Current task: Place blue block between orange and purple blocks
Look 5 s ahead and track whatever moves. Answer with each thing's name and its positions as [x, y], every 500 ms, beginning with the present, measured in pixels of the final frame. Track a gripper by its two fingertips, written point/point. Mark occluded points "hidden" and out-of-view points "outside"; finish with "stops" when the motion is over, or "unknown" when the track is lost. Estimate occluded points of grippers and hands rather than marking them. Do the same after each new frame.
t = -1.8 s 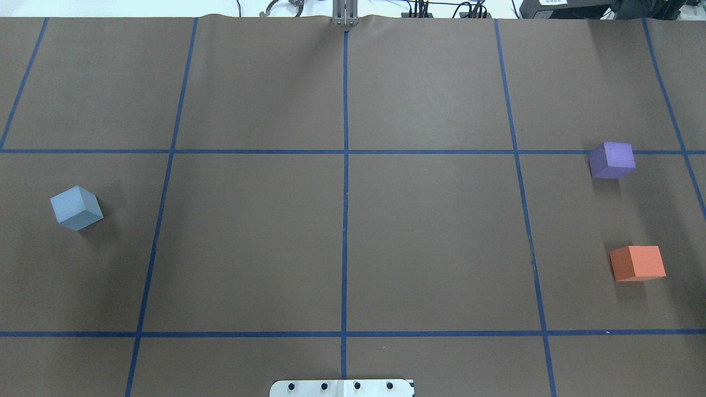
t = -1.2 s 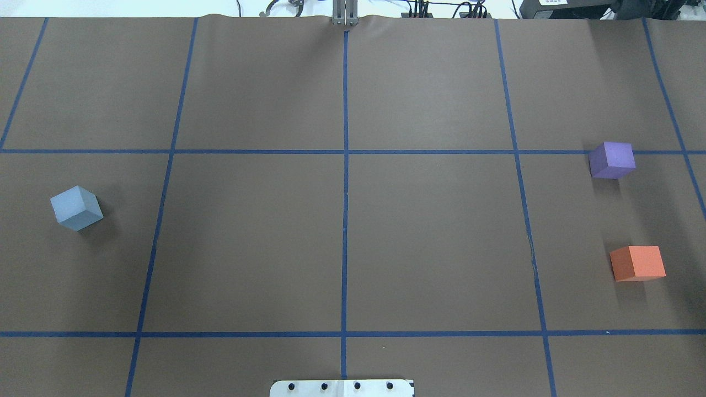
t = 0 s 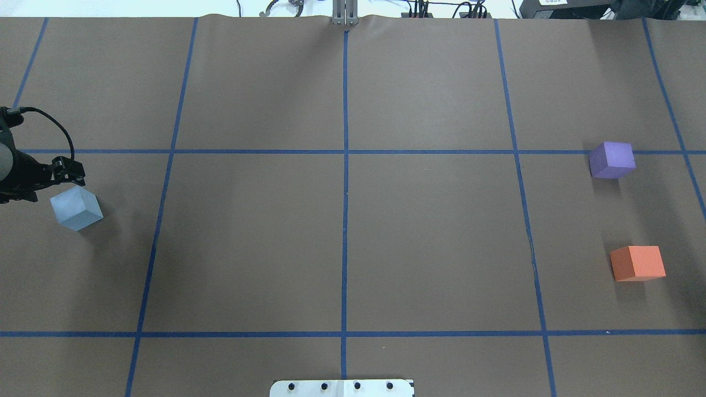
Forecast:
light blue block: [77, 207] [77, 207] [77, 207] [79, 207] [80, 206] [118, 187] [188, 178] [311, 188] [344, 197] [346, 200] [346, 203]
robot's left gripper: [37, 197]/[82, 183] [38, 207]/[83, 193] [47, 213]/[91, 201] [54, 217]/[95, 206] [69, 213]/[94, 206] [110, 189]/[134, 183] [223, 184]/[249, 180] [311, 189]/[336, 188] [332, 199]/[355, 199] [334, 202]/[358, 204] [325, 193]/[367, 196]
robot's right gripper: outside outside outside outside outside outside outside outside outside outside [669, 28]/outside

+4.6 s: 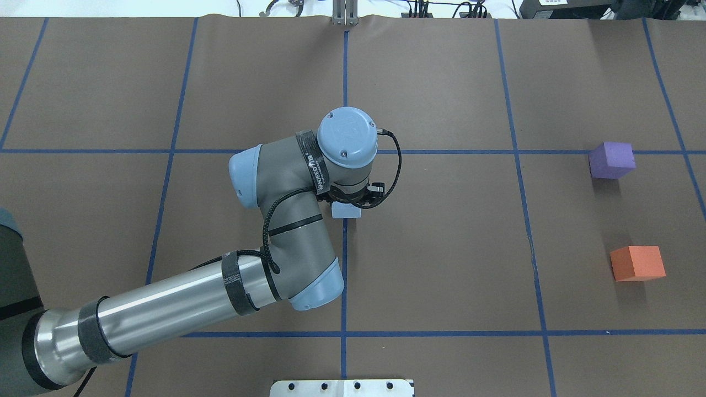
light blue block: [346, 201] [345, 204] [345, 204] [345, 204] [345, 204] [345, 204] [345, 204] [345, 204] [345, 204] [359, 188] [468, 141]
robot's left gripper: [332, 202]/[359, 204] [325, 190]/[367, 193] [284, 150]/[331, 148] [160, 145]/[210, 144] [32, 133]/[86, 137] outside/[27, 126] outside/[21, 127] outside/[22, 126] outside/[11, 123] outside outside
robot's right gripper: outside [663, 28]/outside [553, 54]/[615, 64] [405, 119]/[467, 122] [320, 159]/[372, 162] [313, 185]/[358, 188] [323, 197]/[364, 198] [327, 209]/[367, 209] [334, 212]/[358, 212] [339, 199]/[365, 200] [425, 155]/[456, 153]

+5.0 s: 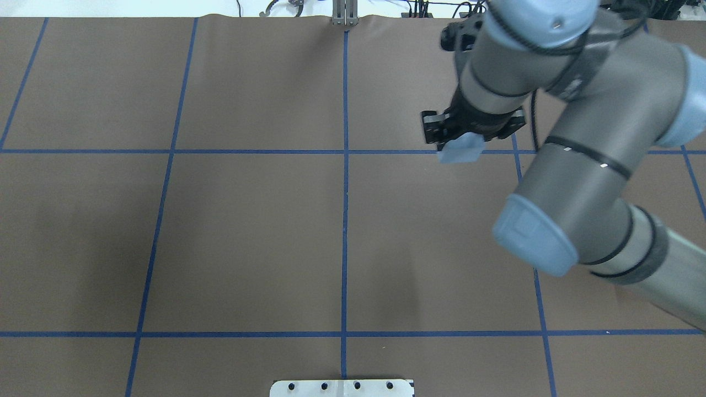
light blue block: [460, 143] [574, 121] [643, 130] [655, 156] [643, 177] [629, 192] [624, 202] [622, 209] stops
robot's right gripper: [415, 159]/[446, 157] [566, 127]/[598, 119] [625, 149]/[655, 141] [638, 172]/[665, 169] [626, 184]/[651, 183] [611, 201]/[636, 199] [606, 212]/[630, 211] [606, 216]/[631, 215] [606, 216]/[636, 214] [602, 214]/[643, 212] [624, 173]/[667, 172]

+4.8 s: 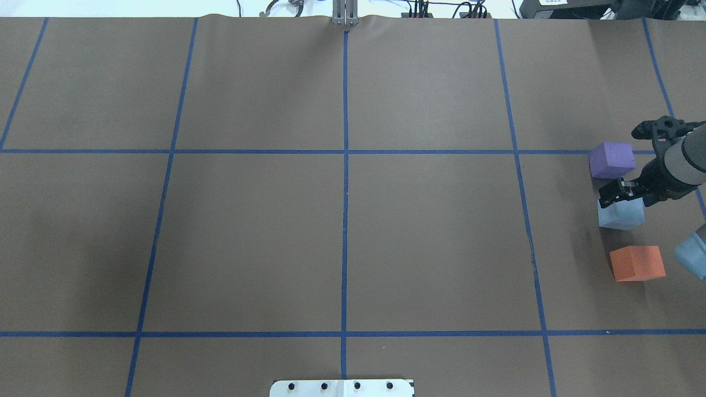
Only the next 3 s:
robot's right gripper: [606, 197]/[648, 195] [679, 142]/outside outside outside outside outside outside

